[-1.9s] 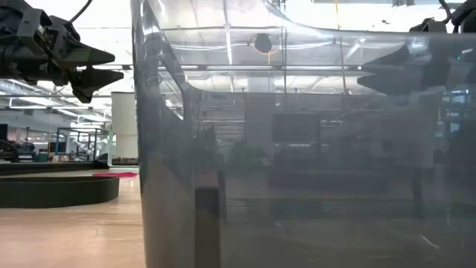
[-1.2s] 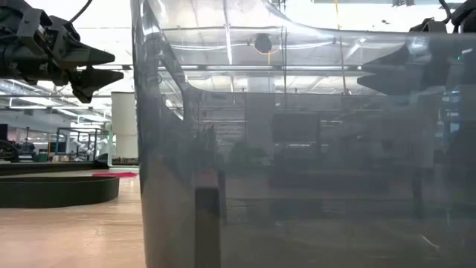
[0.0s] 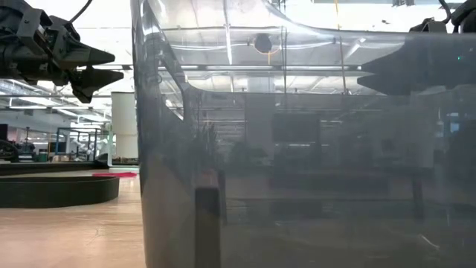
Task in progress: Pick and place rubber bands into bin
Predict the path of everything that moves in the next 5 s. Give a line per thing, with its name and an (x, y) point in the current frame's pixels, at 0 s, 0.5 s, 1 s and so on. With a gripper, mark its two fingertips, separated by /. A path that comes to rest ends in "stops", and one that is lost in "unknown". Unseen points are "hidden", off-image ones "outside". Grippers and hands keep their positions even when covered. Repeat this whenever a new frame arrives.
tan rubber band: hidden hidden hidden hidden hidden hidden hidden hidden (314, 74) (317, 52) (330, 62)
robot's right gripper: (361, 82)/(358, 93) (361, 83)/(358, 93) (361, 76)/(358, 89) (345, 72)/(341, 76) (371, 136)/(354, 135) (384, 185)/(369, 181) (382, 198)/(374, 195) (346, 161)/(346, 161) (287, 14)/(287, 15) outside (352, 1)/(352, 1)

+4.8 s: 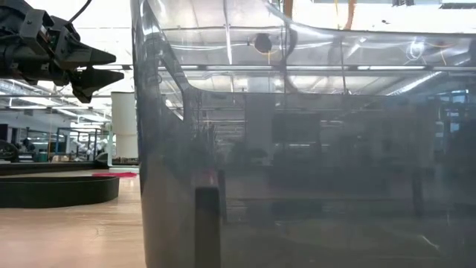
tan rubber band: (318, 39) (335, 123) (368, 125) (353, 165) (341, 197) stops
robot's right gripper: outside (379, 101)/(379, 101) (448, 185)/(448, 185) (470, 204)/(462, 204) (469, 198)/(438, 200) outside/(336, 31) (293, 47)/(293, 55) (286, 103)/(286, 106) (306, 158)/(305, 157) (313, 195)/(311, 191) (314, 195)/(314, 195)

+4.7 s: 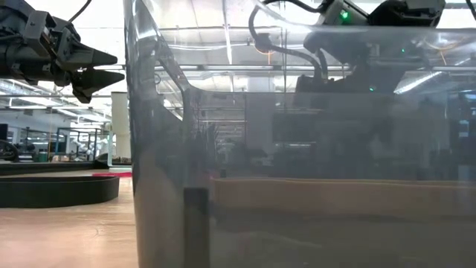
black rubber band: hidden hidden (297, 119) hidden (286, 52) (346, 109) (372, 140) (383, 159) (381, 166) (380, 173) (379, 177)
robot's left gripper: (125, 78)/(118, 62) (125, 78)/(118, 62) (125, 78)/(118, 62) (125, 78)/(118, 62) (125, 78)/(118, 62) (125, 78)/(118, 61) (125, 78)/(118, 61) (125, 78)/(118, 61) (125, 78)/(118, 61) (124, 71)/(115, 53) (111, 69)/(98, 51)
robot's right gripper: (314, 196)/(313, 194) (313, 184)/(313, 184) (258, 2)/(258, 2) outside outside (346, 30)/(346, 30) (408, 138)/(408, 138) (396, 144)/(391, 147) (379, 122)/(364, 137) outside/(317, 19) (304, 4)/(301, 21)

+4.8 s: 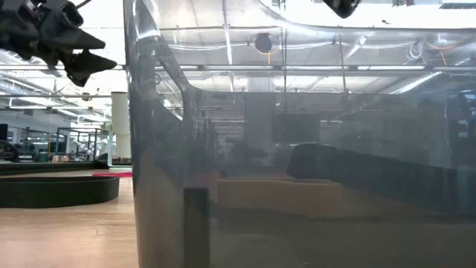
dark green rubber band: (57, 191) (57, 191) (57, 191) (57, 191) (57, 191) (57, 191) (79, 92) hidden hidden (313, 52) (318, 108)
robot's left gripper: (116, 67)/(105, 48) (116, 65)/(96, 46) (123, 109)/(105, 95) (113, 131)/(97, 124) (71, 198)/(41, 208) (75, 196)/(74, 196) (100, 103)/(100, 103) outside outside outside (361, 7)/(363, 2)
robot's right gripper: outside/(304, 9) (311, 25)/(308, 38) (312, 30)/(308, 41) (312, 29)/(308, 41) (312, 29)/(308, 41) (312, 30)/(308, 41) (312, 30)/(308, 41) (312, 30)/(308, 41) (314, 34)/(309, 44) (317, 41)/(312, 50) (317, 40)/(312, 50)

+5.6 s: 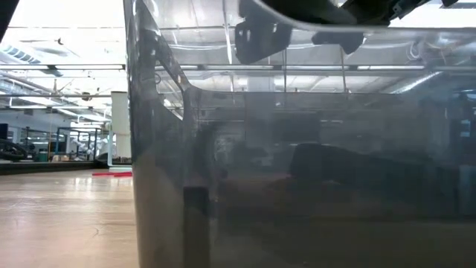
robot's left gripper: (342, 24)/outside outside (80, 23)/(90, 16) outside/(9, 102) outside outside outside outside outside outside outside
robot's right gripper: (317, 40)/(312, 50) (317, 41)/(312, 50) (316, 40)/(312, 49) (305, 42)/(303, 51) (297, 38)/(296, 47) stops

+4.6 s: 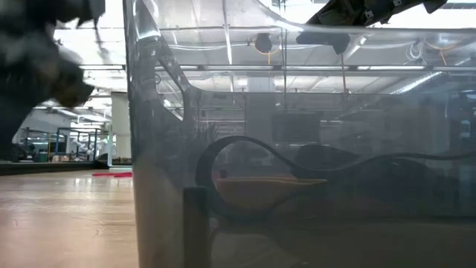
wide black rubber band: hidden hidden hidden hidden hidden (278, 106) (291, 152) (301, 186) stops
robot's left gripper: outside outside outside outside (282, 107)/(283, 103) (290, 105)/(292, 101) (257, 101)/(263, 72) outside outside outside outside
robot's right gripper: (297, 40)/(297, 48) (297, 39)/(296, 48) (298, 42)/(297, 50) (304, 52)/(302, 58) (304, 52)/(302, 58) (304, 52)/(302, 58) (304, 52)/(302, 58) (305, 53)/(303, 59) (304, 53)/(303, 59) (297, 50)/(298, 55) (296, 51)/(297, 57)

